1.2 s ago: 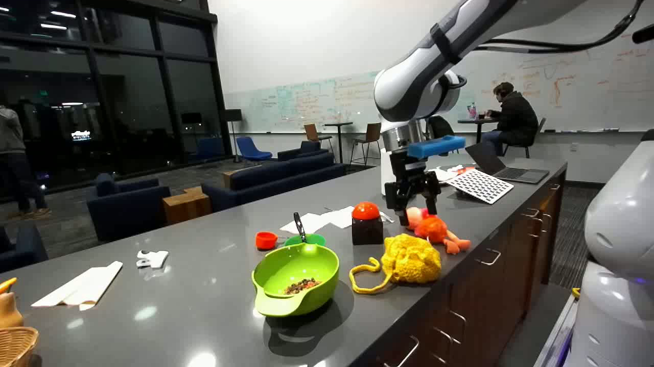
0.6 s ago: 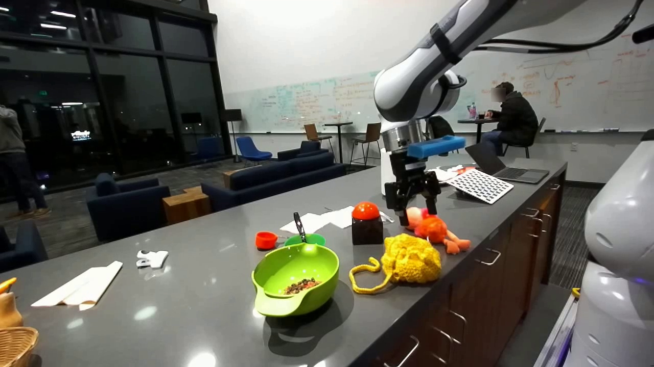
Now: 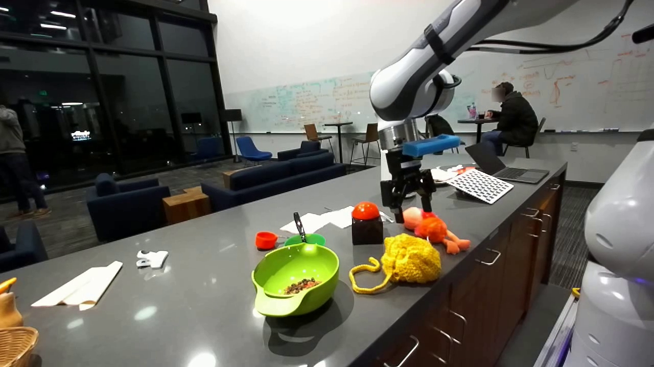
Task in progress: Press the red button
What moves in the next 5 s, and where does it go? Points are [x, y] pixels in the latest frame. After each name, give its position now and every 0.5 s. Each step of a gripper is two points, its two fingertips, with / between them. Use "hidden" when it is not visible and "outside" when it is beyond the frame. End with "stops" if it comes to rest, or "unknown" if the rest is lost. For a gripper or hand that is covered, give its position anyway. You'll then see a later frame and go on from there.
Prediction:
gripper: [426, 213]/[401, 223] [399, 196]/[375, 203] [379, 170]/[355, 176] [378, 171]/[354, 176] [379, 180]/[357, 186] [375, 186]/[356, 192] [366, 192]/[359, 194] [364, 195]/[363, 195] [365, 198]/[365, 198] [367, 202]/[367, 202] [368, 206]/[368, 206]

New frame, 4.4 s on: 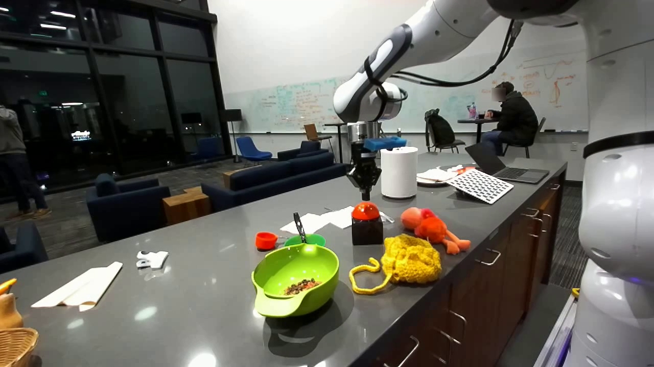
gripper: [366, 201]/[366, 201] [369, 205]/[368, 205] [368, 207]/[367, 207] [367, 207]/[367, 208] [367, 208]/[367, 208] [367, 207]/[367, 207] [365, 207]/[365, 207] [363, 204]/[363, 204] [362, 194]/[362, 194] [366, 174]/[361, 175] [376, 168]/[359, 173]

